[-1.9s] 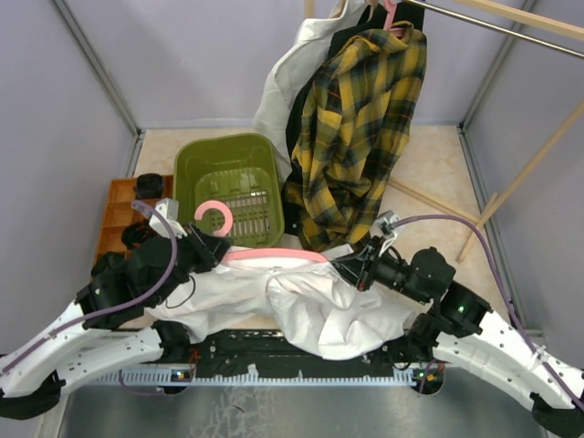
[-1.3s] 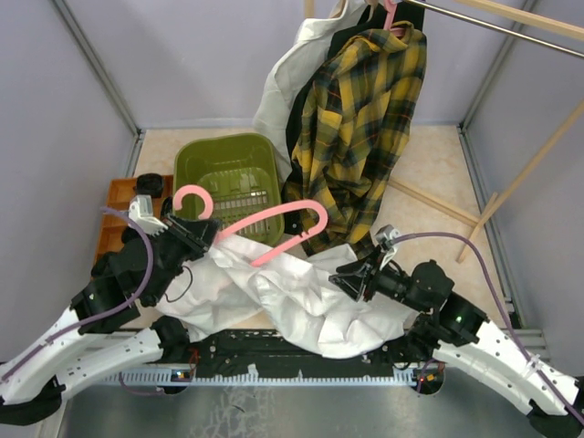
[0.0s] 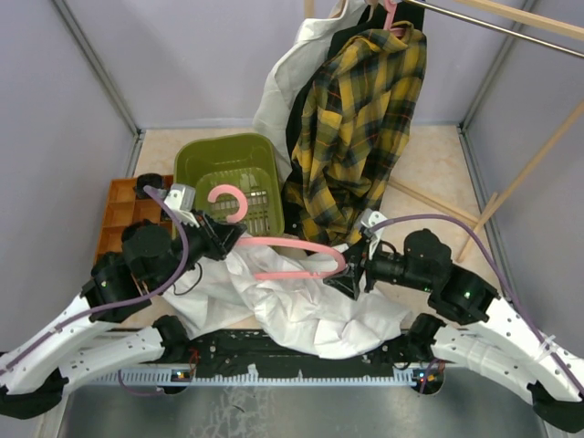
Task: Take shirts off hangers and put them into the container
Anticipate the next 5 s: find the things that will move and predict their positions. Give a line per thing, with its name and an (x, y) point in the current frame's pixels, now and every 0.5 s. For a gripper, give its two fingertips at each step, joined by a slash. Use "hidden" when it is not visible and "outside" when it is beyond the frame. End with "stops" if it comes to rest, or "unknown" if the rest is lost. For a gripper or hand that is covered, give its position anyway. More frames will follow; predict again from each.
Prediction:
pink hanger: (242, 250) (246, 253) (259, 253) (275, 254) (303, 251) (365, 230) (429, 212) (474, 173) (493, 135) (503, 112) (514, 89)
robot's left gripper: (241, 224)/(244, 224) (240, 227)/(243, 228) (243, 230)/(264, 237) (238, 237)/(259, 244) (239, 244)/(239, 244) (221, 242)/(221, 242) (230, 241)/(230, 241) (239, 246)/(239, 246) (242, 249)/(263, 253) stops
robot's right gripper: (324, 278)/(335, 258) (327, 271)/(327, 270) (340, 274)/(341, 273) (358, 269)/(359, 268) (385, 277)/(386, 276) (453, 280)/(454, 279) (506, 278)/(508, 277) (519, 241)/(521, 241) (478, 193)/(480, 193) (502, 175)/(504, 176) (489, 158)/(491, 159)

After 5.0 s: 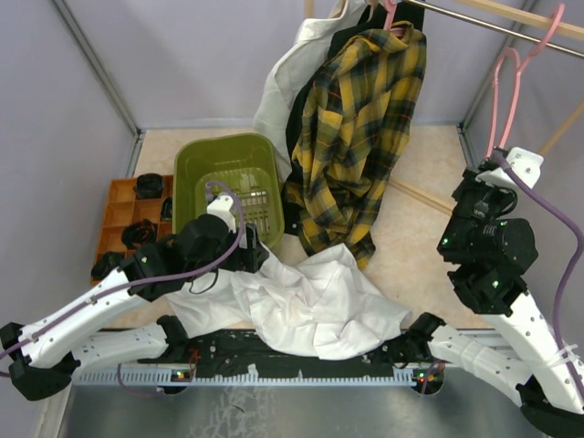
white shirt: (288, 302) (289, 302) (289, 303) (290, 303) (294, 305) (303, 309) (312, 310) (319, 308) (321, 309) stops
pink hanger: (515, 88) (520, 91) (524, 94) stops
robot's left gripper: (239, 248)/(267, 253) (239, 248)/(268, 254) (244, 251)/(274, 258) (258, 264)/(285, 278) (266, 288)/(292, 305) (281, 298)/(296, 307) (304, 306)/(304, 306) (293, 292)/(312, 314) (275, 278)/(301, 300) (279, 294)/(304, 308) (297, 304)/(297, 304)
robot's right gripper: (490, 157)/(492, 158) (482, 164)/(509, 175) (462, 206)/(504, 218) (404, 248)/(435, 246) (353, 266)/(380, 262) (350, 268)/(377, 264) (348, 266)/(374, 262) (344, 265)/(369, 260) (343, 261)/(368, 257) (349, 266)/(377, 263) (349, 266)/(376, 263)

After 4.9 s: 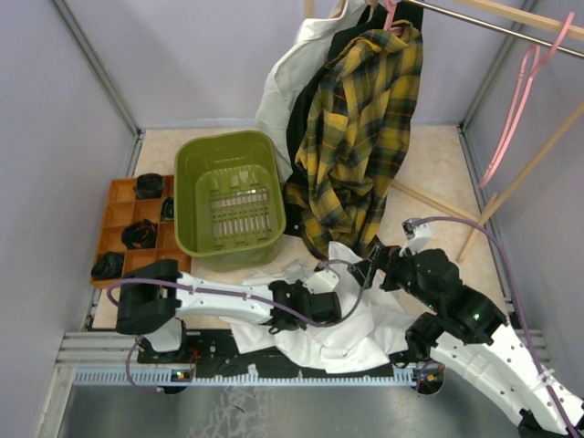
white shirt: (324, 315) (295, 257) (254, 190) (233, 152) (231, 168) (239, 184) (245, 193) (243, 208) (244, 214) stops
robot's left gripper: (299, 309)/(299, 309) (242, 224)/(242, 224) (204, 160)/(205, 160) (164, 93)/(165, 93) (175, 113)/(175, 113) (236, 155)/(236, 155) (213, 160)/(214, 160) (202, 198)/(217, 198) (252, 187)/(280, 197) (269, 217)/(285, 223) (282, 227)/(283, 228)

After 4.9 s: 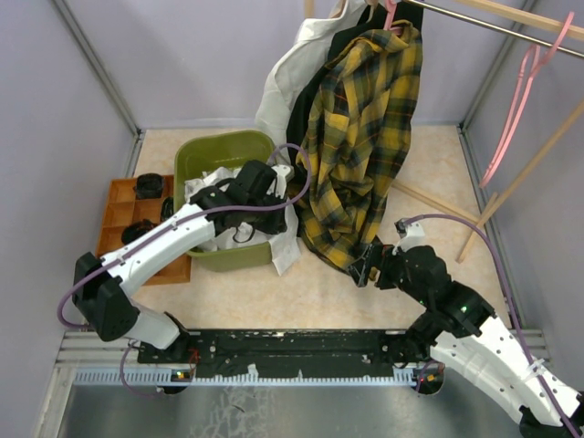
yellow plaid shirt: (356, 147) (356, 147) (356, 147) (356, 147) (356, 147) (356, 147) (356, 147) (356, 147) (356, 148) (361, 152) (368, 157)
robot's left gripper: (282, 227)/(284, 228) (286, 228)/(287, 228) (269, 200)/(269, 200) (240, 195)/(240, 195) (239, 224)/(256, 226) (225, 194)/(241, 193) (233, 231)/(247, 229) (201, 220)/(230, 216) (188, 226)/(217, 224) stops
robot's right gripper: (347, 266)/(376, 264) (347, 266)/(376, 264) (347, 266)/(376, 264) (348, 265)/(376, 264) (348, 265)/(376, 264) (348, 266)/(375, 267) (350, 242)/(373, 242) (357, 213)/(394, 215) (335, 194)/(367, 187) (308, 133)/(348, 133) (339, 119)/(377, 122)

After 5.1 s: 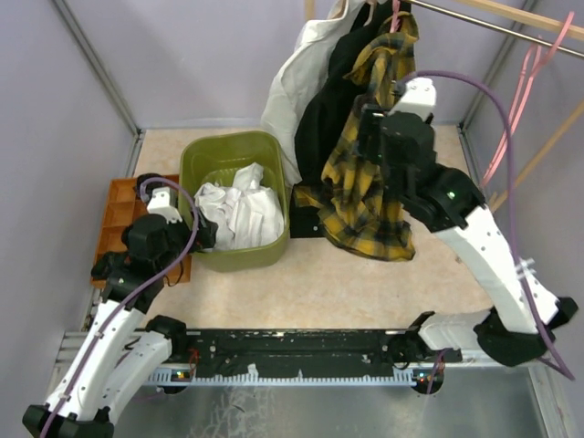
yellow plaid shirt: (370, 159) (372, 158) (372, 157) (377, 160) (381, 162) (385, 163) (389, 164) (389, 160) (392, 149) (398, 141) (395, 181)
pink hanger: (389, 56) (390, 56) (387, 56) (398, 59) (410, 62) (421, 66) (431, 69) (429, 66) (428, 58) (433, 59) (411, 113)
robot's right gripper: (362, 129)/(394, 133) (355, 123)/(394, 127) (349, 82)/(395, 92) (377, 100)/(394, 104) (397, 102)/(414, 105) (409, 99)/(427, 102) (409, 102)/(442, 111) (423, 102)/(426, 102) (424, 103)/(426, 103) (430, 102)/(433, 102) (427, 164)/(430, 164)

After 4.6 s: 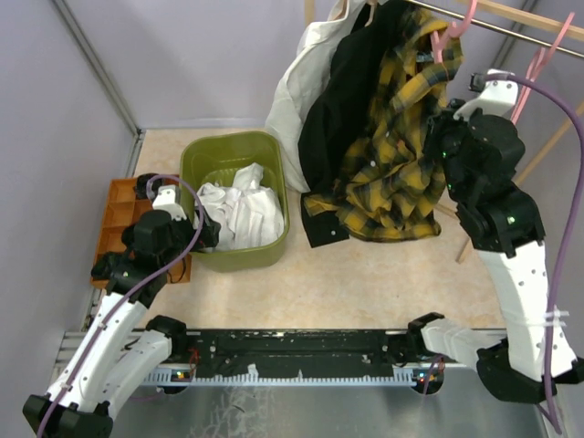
white shirt: (239, 212) (239, 212) (239, 212) (239, 212) (239, 212) (238, 208) (234, 183) (233, 176) stops
yellow plaid shirt: (399, 144) (394, 194) (394, 219) (373, 241) (352, 264) (346, 269) (335, 273) (328, 274) (322, 274) stops
pink hanger: (435, 66) (403, 130) (400, 153) (369, 183) (339, 214) (338, 227) (324, 229) (307, 228) (291, 228) (287, 233) (283, 239)
green plastic basket: (234, 201) (234, 201) (234, 201) (234, 201) (234, 201) (233, 197) (229, 171) (228, 162) stops
robot's left gripper: (188, 229)/(218, 224) (189, 228)/(218, 224) (189, 228)/(218, 224) (188, 227)/(218, 224) (215, 224)/(238, 228) (239, 258)/(255, 262) (229, 227)/(253, 223) (205, 222)/(230, 216) (251, 210)/(261, 219) (268, 217)/(280, 222) (279, 221)/(289, 225)
robot's right gripper: (433, 118)/(435, 118) (424, 182)/(427, 182) (437, 211)/(440, 210) (382, 241)/(383, 239) (400, 256)/(401, 254) (409, 269)/(410, 266) (386, 266)/(387, 264) (361, 251)/(362, 250) (342, 251)/(342, 250) (331, 256)/(331, 255) (330, 258)/(331, 257)

